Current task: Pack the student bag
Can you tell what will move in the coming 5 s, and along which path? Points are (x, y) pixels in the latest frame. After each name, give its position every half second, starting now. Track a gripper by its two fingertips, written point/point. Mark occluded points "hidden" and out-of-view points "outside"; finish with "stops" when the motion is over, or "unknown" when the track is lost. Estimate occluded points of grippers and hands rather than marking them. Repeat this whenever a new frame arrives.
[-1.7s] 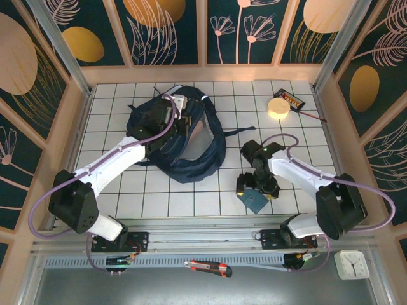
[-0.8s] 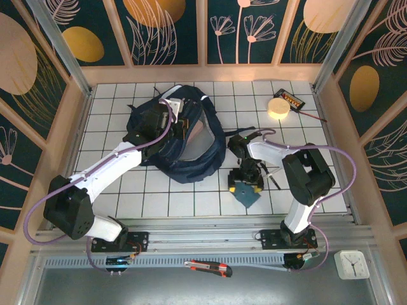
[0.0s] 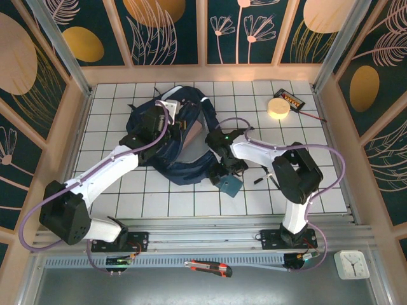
small teal wallet: (230, 184) (229, 180) (224, 175) (208, 165) (192, 154) hidden hidden hidden hidden hidden hidden
left gripper: (185, 123)/(184, 128) (184, 124)/(184, 129) (184, 124)/(183, 129) (186, 122)/(185, 127) (187, 119)/(187, 125) (195, 115)/(192, 124) (180, 128)/(174, 140) (160, 144)/(153, 158) (160, 146)/(151, 159) (160, 142)/(151, 157) (161, 139)/(153, 155)
right gripper: (216, 184)/(229, 177) (222, 176)/(232, 173) (225, 167)/(234, 166) (221, 149)/(232, 153) (218, 131)/(230, 141) (222, 123)/(236, 134) (215, 138)/(232, 147) (205, 152)/(223, 159) (206, 151)/(224, 159) (208, 149)/(226, 156) (209, 148)/(227, 156)

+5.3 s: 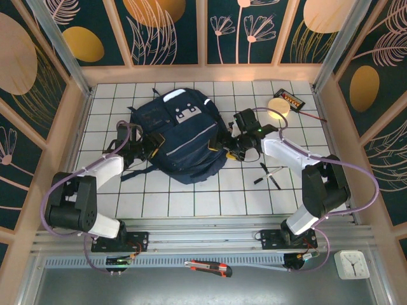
left gripper: (163, 138)/(154, 154) (167, 136)/(162, 147) (167, 131)/(163, 141) (167, 125)/(164, 135) (167, 119)/(165, 130) (167, 119)/(165, 130) (168, 120)/(166, 132) (169, 121)/(166, 132) (169, 124)/(166, 135) (170, 126)/(167, 137) (163, 128)/(159, 139)
right gripper: (210, 148)/(228, 156) (209, 147)/(228, 156) (202, 150)/(218, 156) (193, 152)/(207, 156) (185, 154)/(196, 156) (184, 156)/(194, 158) (183, 159)/(192, 161) (189, 158)/(197, 161) (201, 155)/(208, 158) (213, 152)/(219, 156) (222, 143)/(226, 148)

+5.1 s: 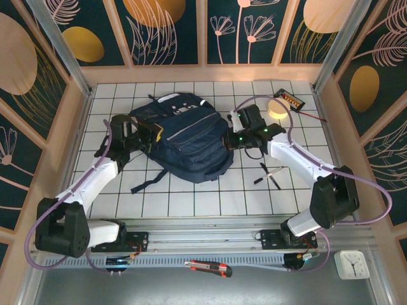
navy blue backpack: (184, 135) (181, 135) (177, 135) (173, 135) (173, 135) (173, 135) (172, 135) (173, 134) (174, 131) stops
left gripper: (162, 129)/(158, 140) (156, 132)/(154, 146) (149, 135)/(149, 153) (142, 139)/(144, 160) (142, 138)/(145, 158) (143, 137)/(146, 155) (144, 135)/(147, 153) (149, 136)/(149, 148) (151, 135)/(147, 145) (152, 133)/(146, 142) (153, 133)/(146, 141)
right gripper: (224, 141)/(228, 147) (208, 146)/(212, 151) (191, 152)/(195, 156) (173, 158)/(177, 160) (171, 159)/(175, 161) (170, 159)/(174, 162) (169, 160)/(173, 163) (169, 164)/(174, 167) (180, 160)/(184, 163) (202, 149)/(206, 152) (206, 143)/(210, 147)

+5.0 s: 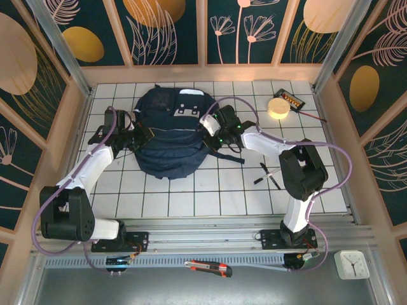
navy blue backpack: (174, 130) (176, 129) (176, 132) (165, 137) stops
left gripper: (153, 133)/(146, 141) (153, 132)/(146, 140) (152, 127)/(147, 135) (163, 122)/(159, 130) (168, 132)/(164, 140) (172, 143)/(169, 150) (171, 150)/(166, 158) (168, 157)/(163, 165) (167, 165)/(162, 172) (167, 173)/(162, 180) (170, 172)/(165, 179)
right gripper: (205, 144)/(210, 147) (213, 135)/(218, 139) (215, 137)/(220, 140) (198, 146)/(203, 150) (197, 148)/(202, 152) (196, 150)/(201, 154) (198, 151)/(203, 155) (199, 152)/(206, 157) (198, 153)/(205, 158) (195, 153)/(201, 159) (195, 152)/(202, 158)

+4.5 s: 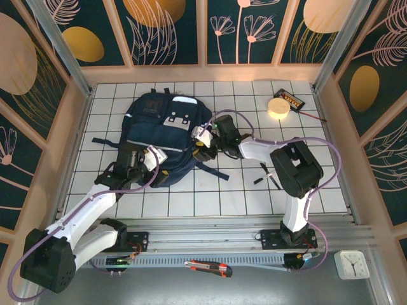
left gripper: (167, 173)/(162, 180) (170, 172)/(164, 179) (173, 171)/(167, 177) (174, 170)/(169, 176) (172, 171)/(167, 178) (170, 173)/(165, 179) (155, 149)/(170, 168) (147, 140)/(167, 157) (146, 140)/(165, 155) (146, 139)/(165, 154) (152, 138)/(169, 153)
right gripper: (195, 153)/(201, 159) (195, 152)/(202, 158) (196, 151)/(202, 157) (197, 149)/(203, 155) (197, 142)/(203, 148) (197, 135)/(202, 140) (211, 136)/(217, 141) (186, 151)/(193, 156) (186, 153)/(192, 159) (187, 152)/(194, 158) (193, 146)/(199, 152)

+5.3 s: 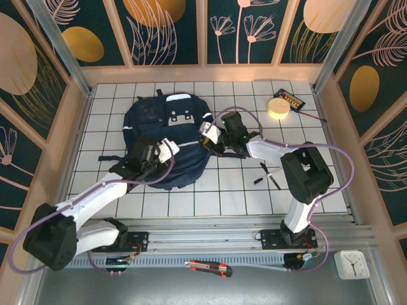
navy blue backpack: (168, 139) (176, 137) (181, 135) (180, 135) (180, 135) (182, 135) (183, 135) (186, 136) (193, 131) (197, 128) (200, 129)
left gripper: (160, 144)/(170, 159) (168, 145)/(173, 157) (166, 141)/(171, 154) (156, 136)/(155, 146) (151, 134)/(146, 144) (151, 137)/(146, 146) (150, 140)/(145, 149) (160, 144)/(153, 155) (166, 134)/(154, 153) (173, 128)/(161, 147) (178, 131)/(171, 143)
right gripper: (205, 142)/(211, 149) (209, 151)/(215, 157) (203, 157)/(209, 163) (203, 157)/(209, 163) (203, 157)/(209, 163) (203, 157)/(209, 163) (202, 158)/(207, 163) (190, 161)/(196, 167) (203, 152)/(209, 159) (215, 146)/(220, 153) (210, 151)/(216, 158)

